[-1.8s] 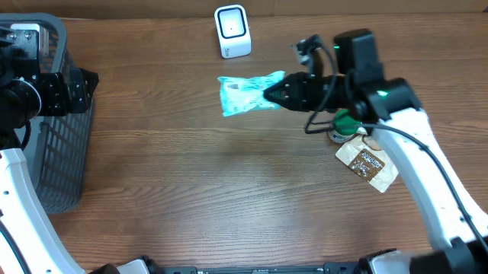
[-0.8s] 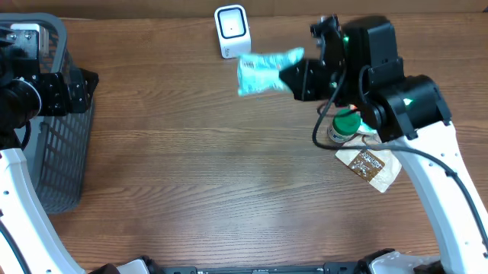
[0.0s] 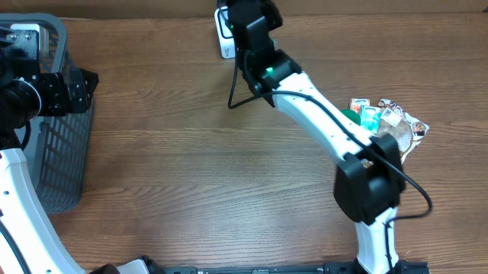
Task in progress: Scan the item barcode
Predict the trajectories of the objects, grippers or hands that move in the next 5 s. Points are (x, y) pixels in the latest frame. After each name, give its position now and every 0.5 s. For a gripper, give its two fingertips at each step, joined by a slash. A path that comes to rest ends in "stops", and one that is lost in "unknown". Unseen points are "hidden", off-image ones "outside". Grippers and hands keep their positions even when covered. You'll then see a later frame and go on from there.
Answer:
teal wipes packet: hidden (280, 50) hidden (280, 50) (280, 50) (279, 50) (277, 57) (269, 40) (262, 18) hidden (236, 10)
robot's right gripper: outside (256, 12)/(260, 10) (285, 14)/(318, 19) (282, 15)/(312, 21) (285, 35)/(307, 40) (291, 40)/(307, 46) (289, 50)/(290, 50) (294, 38)/(296, 39) outside outside outside

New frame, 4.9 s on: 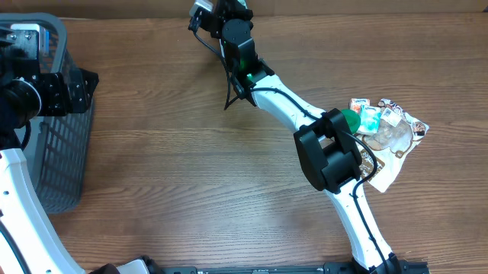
teal wipes packet: (236, 10) (236, 11) (238, 12) (235, 14) (227, 19) (264, 45) (333, 84) (372, 112) (368, 140) (358, 158) (358, 158)
beige and brown snack pouch: (384, 145) (384, 145) (384, 145) (384, 145) (384, 145) (384, 145) (384, 145) (384, 145) (396, 149) (405, 150) (405, 150)
robot's right gripper: outside outside outside outside outside (293, 53)/(295, 53) (377, 81)/(380, 83) (391, 101)/(399, 111) (373, 80)/(392, 106) (352, 95)/(382, 103) (352, 175)/(390, 181)

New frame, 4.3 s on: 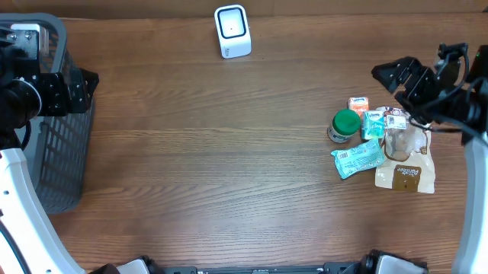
robot's right gripper: (370, 75)/(394, 94) (352, 145)/(390, 148) (356, 174)/(398, 181) (366, 138)/(413, 137) (353, 148)/(394, 146) (345, 156)/(383, 155) (336, 161)/(374, 154) stops

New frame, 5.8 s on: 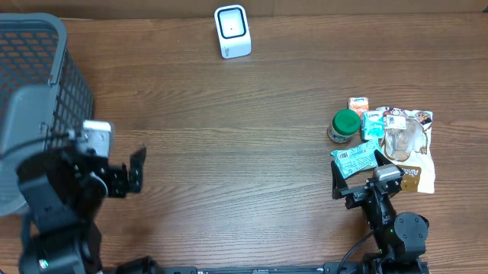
robot's left gripper: (89, 147)/(138, 151) (108, 131)/(156, 142) (125, 145)/(169, 155) (134, 153)/(175, 163) stops

